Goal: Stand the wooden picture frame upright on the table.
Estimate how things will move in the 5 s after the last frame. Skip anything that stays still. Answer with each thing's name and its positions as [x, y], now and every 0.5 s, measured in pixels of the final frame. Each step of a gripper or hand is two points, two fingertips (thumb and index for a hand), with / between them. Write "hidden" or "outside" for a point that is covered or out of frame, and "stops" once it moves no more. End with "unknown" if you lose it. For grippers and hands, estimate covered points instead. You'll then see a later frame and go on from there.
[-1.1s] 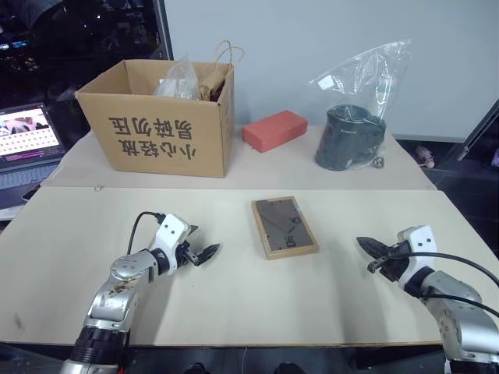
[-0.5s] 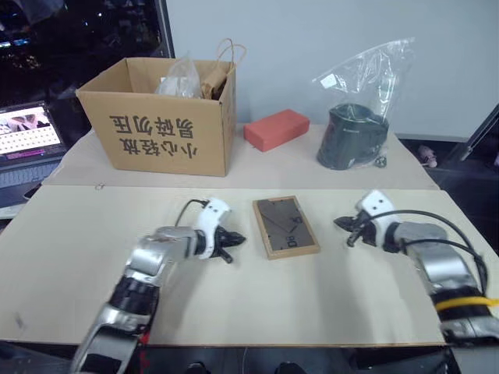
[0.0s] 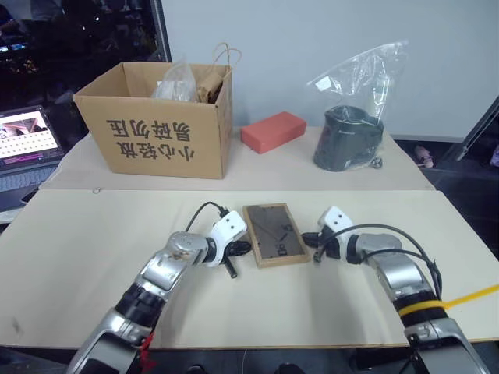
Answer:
wooden picture frame: [276, 235] [268, 243] [263, 248] [262, 251] [266, 243] [264, 233] [253, 218] [255, 213] [256, 210] [250, 198] [248, 190]
left gripper: [252, 247]/[249, 244] [239, 255]/[234, 257] [228, 260]/[222, 266] [229, 265]/[220, 277] [246, 258]/[239, 267] [253, 249]/[249, 255] [241, 238]/[237, 243] [243, 236]/[239, 240] [243, 232]/[239, 237] [235, 217]/[230, 226] [230, 208]/[226, 222]
right gripper: [300, 237]/[302, 234] [297, 249]/[299, 247] [297, 256]/[299, 253] [292, 262]/[295, 259] [288, 263]/[290, 259] [291, 259]/[293, 256] [289, 223]/[296, 215] [263, 214]/[274, 198] [257, 226]/[265, 202] [283, 220]/[291, 191] [294, 199]/[305, 184]
human hand: outside outside outside outside outside outside outside outside [22, 190]/[17, 182] [20, 182]/[13, 174] [16, 170]/[5, 161]

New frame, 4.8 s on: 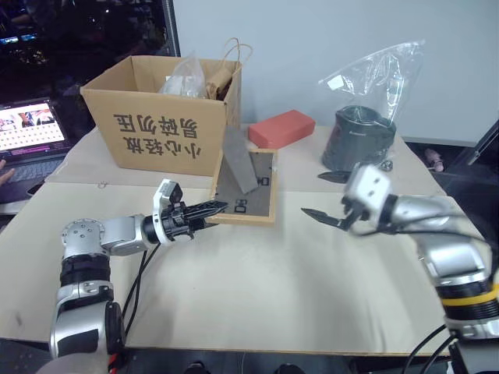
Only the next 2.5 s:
wooden picture frame: [245, 186] [253, 196] [255, 204] [260, 206] stops
left gripper: [228, 204]/[224, 218] [233, 213]/[228, 227] [233, 218]/[228, 233] [214, 214]/[211, 226] [205, 219]/[193, 217] [196, 223]/[175, 208]
right gripper: [301, 209]/[317, 176] [284, 184]/[287, 195] [274, 180]/[276, 200] [275, 191]/[278, 203] [268, 210]/[271, 217] [261, 228]/[264, 231]
human hand: [15, 170]/[5, 161] [18, 169]/[6, 163] [19, 170]/[6, 165] [14, 175]/[3, 169] [16, 183]/[7, 176] [18, 192]/[11, 184]

